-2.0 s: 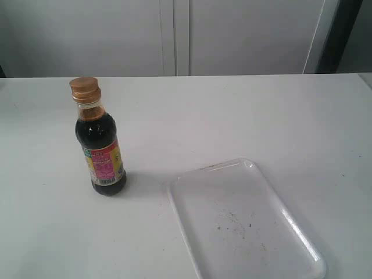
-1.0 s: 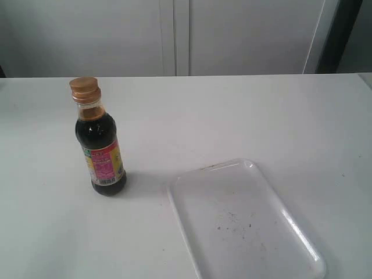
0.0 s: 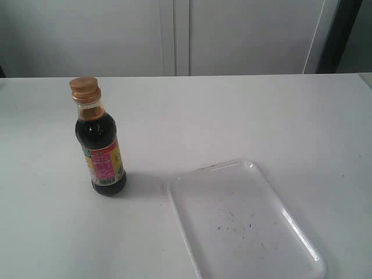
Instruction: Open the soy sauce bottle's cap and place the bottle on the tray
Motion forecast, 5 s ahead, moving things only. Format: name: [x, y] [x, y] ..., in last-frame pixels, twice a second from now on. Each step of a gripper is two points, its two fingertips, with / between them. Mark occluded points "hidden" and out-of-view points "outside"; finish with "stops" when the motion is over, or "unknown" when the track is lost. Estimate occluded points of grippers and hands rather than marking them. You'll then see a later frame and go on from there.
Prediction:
robot's left gripper: outside outside [59, 14]/[99, 29] [79, 34]/[118, 49] [87, 52]/[124, 64] [93, 66]/[129, 78] [95, 77]/[131, 88] [103, 94]/[136, 105] [107, 111]/[139, 123] [105, 117]/[138, 132] [104, 125]/[137, 141]

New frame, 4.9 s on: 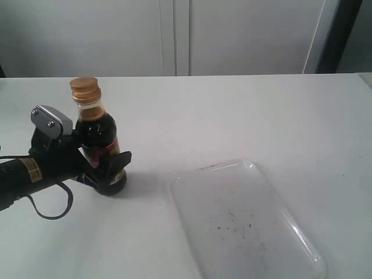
robot's left gripper: [105, 123]/[138, 139] [113, 130]/[135, 143] stops
robot's right gripper: outside outside outside outside outside outside [355, 80]/[355, 80] [232, 148]/[232, 148] [152, 160]/[152, 160] [97, 135]/[97, 135] [85, 113]/[85, 113]

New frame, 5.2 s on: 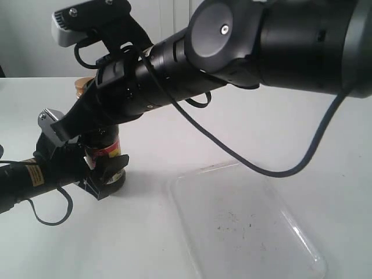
soy sauce bottle with orange flip cap: [101, 139] [101, 139] [101, 139] [101, 138] [101, 137] [102, 135] [102, 135] [102, 135] [101, 135] [101, 135] [114, 133]
robot's left gripper: [116, 131]/[137, 146] [116, 131]/[137, 146] [116, 131]/[137, 146] [116, 131]/[137, 146] [116, 130]/[137, 146] [116, 130]/[137, 146] [116, 130]/[137, 146] [116, 130]/[137, 146] [116, 130]/[137, 146] [116, 130]/[137, 146] [111, 120]/[133, 137]
robot's right gripper: [85, 107]/[85, 107] [87, 106]/[87, 106] [87, 99]/[87, 99] [91, 68]/[91, 68] [107, 62]/[107, 62] [166, 98]/[166, 98] [257, 92]/[257, 92] [343, 107]/[343, 107] [367, 131]/[367, 131] outside outside

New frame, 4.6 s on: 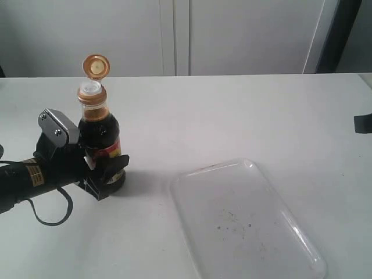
soy sauce bottle with orange flip cap: [101, 135] [117, 133] [133, 130] [184, 132] [220, 144] [233, 163] [242, 169] [243, 168] [242, 167] stops
robot's left gripper: [115, 130]/[137, 145] [110, 117]/[133, 134] [147, 124]/[171, 143] [205, 122]/[234, 146] [234, 141]/[265, 168] [249, 157]/[279, 185] [251, 162]/[280, 192] [251, 163]/[280, 192] [248, 147]/[292, 189] [249, 129]/[297, 170] [247, 104]/[299, 144]

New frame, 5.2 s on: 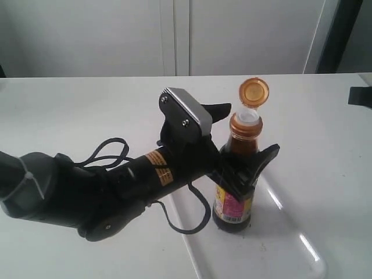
robot's left gripper: [240, 98]/[293, 134] [243, 76]/[300, 103] [247, 54]/[308, 80] [252, 24]/[320, 46] outside/[309, 19] [213, 55]/[216, 57] [118, 91]/[121, 93] [17, 128]/[20, 130] outside [5, 149]/[7, 151] outside
robot's right gripper: [371, 99]/[371, 99] [371, 99]/[371, 99] [371, 99]/[371, 99] [371, 99]/[371, 99] [371, 98]/[371, 98] [371, 96]/[371, 96] [368, 104]/[369, 104] [367, 125]/[367, 125] outside outside outside

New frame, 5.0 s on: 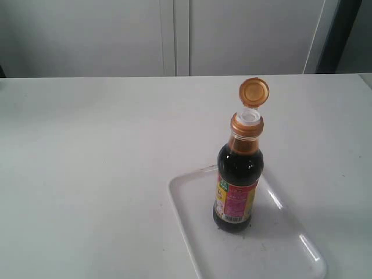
robot's left gripper: outside outside outside outside [3, 150]/[6, 151] outside outside outside outside outside outside

